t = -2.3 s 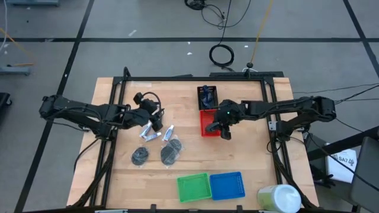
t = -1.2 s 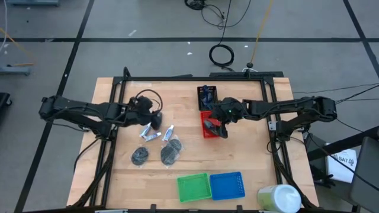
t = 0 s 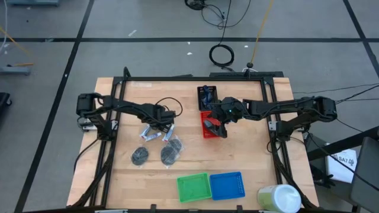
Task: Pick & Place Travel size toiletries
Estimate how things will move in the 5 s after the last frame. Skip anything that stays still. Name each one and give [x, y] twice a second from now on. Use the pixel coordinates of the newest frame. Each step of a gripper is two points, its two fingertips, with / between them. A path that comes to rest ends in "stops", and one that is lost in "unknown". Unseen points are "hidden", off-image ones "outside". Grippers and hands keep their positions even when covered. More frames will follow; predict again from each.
gray travel bottle: hidden hidden [184, 132] [184, 132] [185, 132] [188, 127] [192, 130] [192, 131] stops
robot's left gripper: [151, 121]/[159, 125] [160, 112]/[165, 117] [177, 124]/[178, 132] [183, 131]/[181, 138] [183, 135]/[181, 141] [188, 129]/[187, 134] [190, 132]/[188, 138] stops
robot's right gripper: [207, 127]/[206, 117] [207, 127]/[206, 117] [205, 123]/[206, 113] [197, 129]/[196, 117] [190, 132]/[189, 120] [190, 134]/[189, 123] [191, 133]/[190, 125] [191, 134]/[190, 129] [190, 135]/[188, 125] [192, 138]/[190, 128] [191, 135]/[190, 130]

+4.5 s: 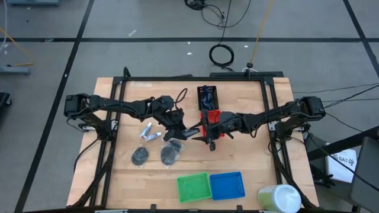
gray travel bottle: [191, 133] [190, 134] [191, 133] [213, 117] [217, 119] [215, 122] stops
robot's left gripper: [189, 133]/[187, 139] [189, 134]/[187, 139] [189, 125]/[187, 134] [172, 105]/[174, 120] [163, 104]/[167, 116] [163, 104]/[167, 116] [157, 112]/[162, 121] [143, 122]/[150, 129] [140, 128]/[146, 132] [142, 130]/[146, 134] [151, 130]/[151, 131]
robot's right gripper: [192, 138]/[190, 128] [191, 135]/[190, 130] [193, 133]/[192, 128] [216, 118]/[217, 114] [218, 120]/[218, 116] [212, 123]/[215, 111] [210, 123]/[213, 110] [209, 122]/[212, 109] [209, 123]/[212, 110] [209, 124]/[212, 111] [219, 123]/[221, 109]

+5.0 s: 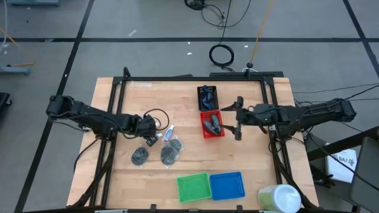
small white toothpaste tube: hidden [163, 139] [171, 154] [172, 153] [172, 153] [173, 152] [177, 157] [188, 172] [195, 183] [194, 188] [193, 191]
robot's left gripper: [151, 130]/[151, 131] [167, 142]/[167, 142] [172, 157]/[172, 157] [174, 156]/[174, 156] [175, 156]/[175, 156] [176, 155]/[176, 155] [177, 154]/[177, 155] [187, 175]/[187, 175] [192, 187]/[192, 188] [189, 190]/[189, 191] [189, 186]/[189, 192]
robot's right gripper: [219, 123]/[221, 109] [227, 123]/[229, 109] [232, 125]/[233, 112] [245, 124]/[244, 111] [241, 120]/[244, 108] [238, 121]/[242, 110] stops

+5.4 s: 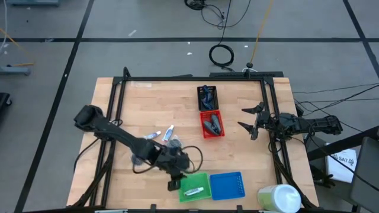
robot's left gripper: [187, 171]/[187, 177] [163, 137]/[166, 144] [151, 129]/[154, 134] [150, 130]/[155, 134] [149, 134]/[154, 142] [148, 131]/[153, 140] [148, 133]/[153, 141] [150, 136]/[151, 140] stops

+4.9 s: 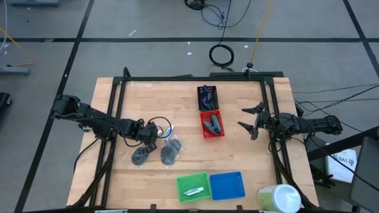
small white toothpaste tube: [152, 136] [155, 135] [163, 135] [169, 144] [172, 154] [176, 166] [189, 178] [192, 183] stops
robot's left gripper: [150, 137]/[151, 139] [154, 137]/[155, 139] [161, 139]/[162, 141] [169, 145]/[169, 147] [173, 157]/[172, 160] [175, 169]/[175, 169] [189, 176]/[189, 176] [187, 184]/[187, 184] [189, 182]/[189, 186] [188, 182]/[188, 185] [186, 175]/[185, 178]

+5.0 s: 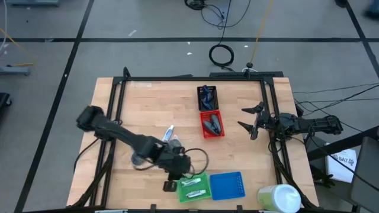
robot's left gripper: [186, 175]/[185, 178] [174, 156]/[174, 159] [166, 133]/[168, 134] [165, 126]/[169, 129] [163, 130]/[167, 133] [165, 131]/[169, 134] [165, 131]/[169, 134] [164, 131]/[169, 136] [163, 132]/[169, 138] [162, 133]/[168, 140] [162, 136]/[168, 142]

